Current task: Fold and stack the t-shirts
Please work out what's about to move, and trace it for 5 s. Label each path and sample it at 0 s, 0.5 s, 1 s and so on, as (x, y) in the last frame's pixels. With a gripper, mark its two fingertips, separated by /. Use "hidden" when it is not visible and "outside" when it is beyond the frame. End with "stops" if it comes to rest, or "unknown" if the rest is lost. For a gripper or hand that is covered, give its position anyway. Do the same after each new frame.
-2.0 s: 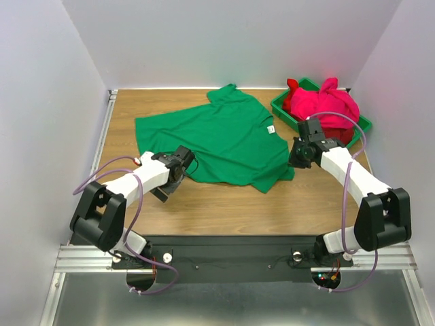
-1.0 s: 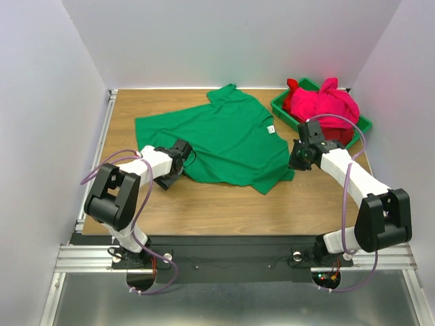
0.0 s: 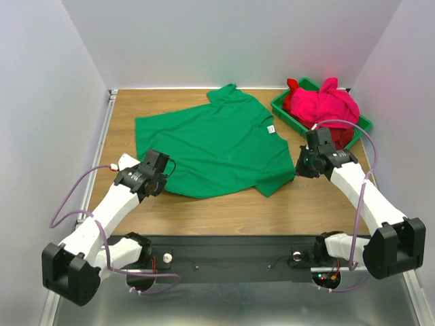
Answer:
green t-shirt: (216, 145) (215, 147) (214, 145) (211, 141) (209, 139) stops
robot's left gripper: (161, 184)/(161, 184) (158, 190)/(158, 190) (160, 180)/(160, 180) (152, 175)/(152, 175) (148, 175)/(148, 175) (143, 173)/(143, 172) (135, 175)/(144, 161) (132, 165)/(145, 147) (153, 171)/(168, 156) (155, 175)/(169, 161) (154, 184)/(169, 171)
robot's right gripper: (297, 173)/(297, 173) (297, 180)/(297, 180) (289, 156)/(289, 156) (279, 140)/(279, 140) (272, 130)/(272, 130) (267, 120)/(267, 120) (256, 116)/(272, 119) (248, 127)/(263, 129) (243, 153)/(254, 153) (243, 152)/(253, 152) (240, 148)/(250, 148)

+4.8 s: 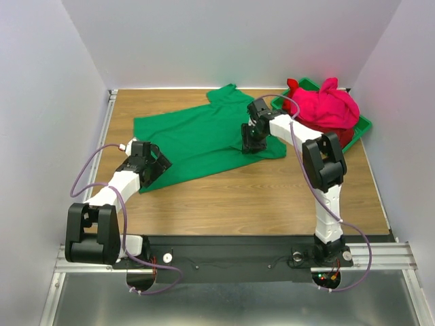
robot's left gripper: (155, 178)/(170, 165) (154, 187)/(169, 174) (154, 188)/(169, 175) (154, 188)/(169, 175) (154, 188)/(169, 174) (154, 187)/(170, 174) (154, 186)/(170, 174) (154, 186)/(170, 174) (153, 184)/(170, 172) (153, 181)/(170, 171) (152, 180)/(171, 170)
robot's right gripper: (242, 152)/(251, 152) (243, 148)/(246, 148) (238, 134)/(239, 134) (219, 129)/(230, 128) (227, 127)/(243, 127) (231, 135)/(248, 137) (230, 139)/(246, 141) (223, 124)/(239, 126) (223, 123)/(239, 124) (219, 132)/(231, 131) (222, 138)/(232, 136)

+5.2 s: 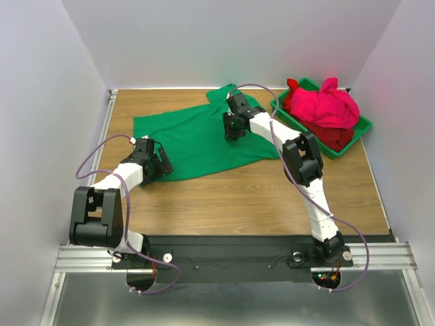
robot's left gripper: (152, 179)/(170, 171) (152, 179)/(171, 171) (152, 179)/(171, 171) (152, 180)/(171, 171) (152, 182)/(170, 172) (148, 168)/(167, 158) (173, 172)/(192, 166) (174, 174)/(193, 169) stops
robot's right gripper: (226, 137)/(233, 136) (229, 137)/(233, 136) (231, 137)/(231, 137) (227, 136)/(228, 136) (218, 137)/(232, 134) (251, 125)/(267, 126) (278, 144)/(292, 146) (277, 144)/(289, 146) (275, 148)/(284, 149) (279, 152)/(279, 152) (281, 142)/(281, 142)

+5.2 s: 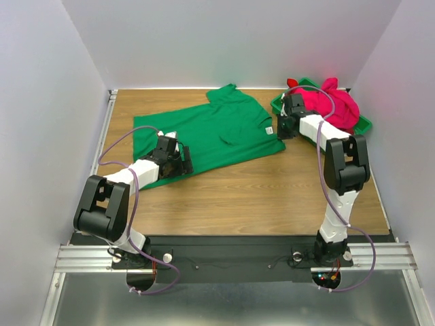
green t-shirt: (207, 134) (207, 135) (207, 136) (207, 136) (208, 138) (211, 144) (214, 149) (214, 149) (215, 153) (217, 164) (218, 171)
robot's left gripper: (173, 174)/(192, 170) (173, 174)/(192, 170) (171, 173)/(190, 168) (168, 177)/(187, 171) (168, 180)/(187, 173) (162, 194)/(181, 184) (162, 166)/(182, 156) (168, 156)/(187, 151) (166, 167)/(185, 162) (164, 182)/(183, 174) (164, 193)/(183, 184)
robot's right gripper: (281, 137)/(281, 137) (281, 140)/(291, 140) (277, 129)/(290, 128) (255, 137)/(267, 136) (258, 153)/(269, 153) (261, 171)/(273, 172) (260, 145)/(272, 145) (255, 143)/(267, 142) (260, 154)/(272, 153) (266, 171)/(278, 171) (264, 180)/(276, 180)

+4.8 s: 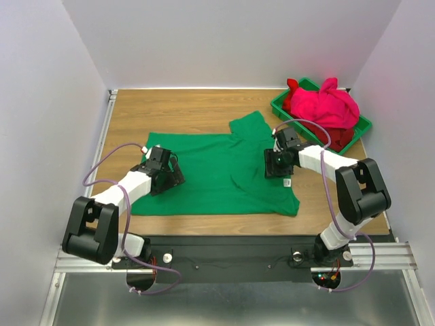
robot's left gripper: (163, 190)/(182, 182) (163, 195)/(183, 186) (164, 148)/(184, 140) (150, 135)/(170, 128) (152, 131)/(172, 123) (152, 129)/(173, 121) (153, 130)/(173, 123) (154, 133)/(174, 125) (149, 136)/(168, 129) (150, 135)/(163, 130) (151, 139)/(161, 135)
robot's right gripper: (264, 178)/(276, 177) (263, 182)/(275, 182) (256, 138)/(270, 138) (249, 116)/(262, 115) (266, 111)/(278, 111) (263, 115)/(274, 115) (261, 118)/(272, 118) (261, 120)/(269, 120) (262, 121)/(263, 121) stops

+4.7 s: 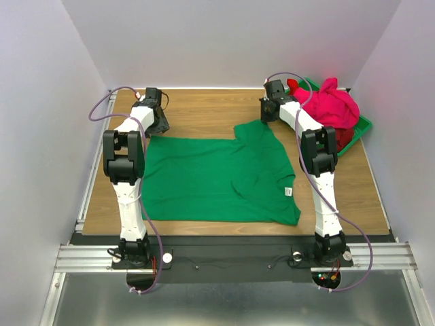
green t-shirt: (219, 176) (219, 176) (219, 176) (218, 177) (218, 178) (217, 181) (215, 185) (215, 188) stops
robot's left gripper: (150, 137)/(163, 132) (151, 138)/(160, 135) (150, 138)/(158, 135) (154, 136)/(154, 136) (154, 137)/(155, 137) (150, 138)/(151, 138) (145, 148)/(146, 148) (142, 151)/(143, 151) (141, 157)/(141, 157) (129, 163)/(151, 154) (138, 156)/(158, 149)
robot's right gripper: (262, 121)/(262, 121) (262, 121)/(262, 121) (262, 123)/(262, 123) (260, 128)/(260, 128) (260, 131)/(260, 131) (259, 150)/(260, 150) (262, 163)/(262, 163) (269, 169)/(269, 169) (273, 178)/(273, 178) (272, 187)/(285, 188) (272, 170)/(284, 172)

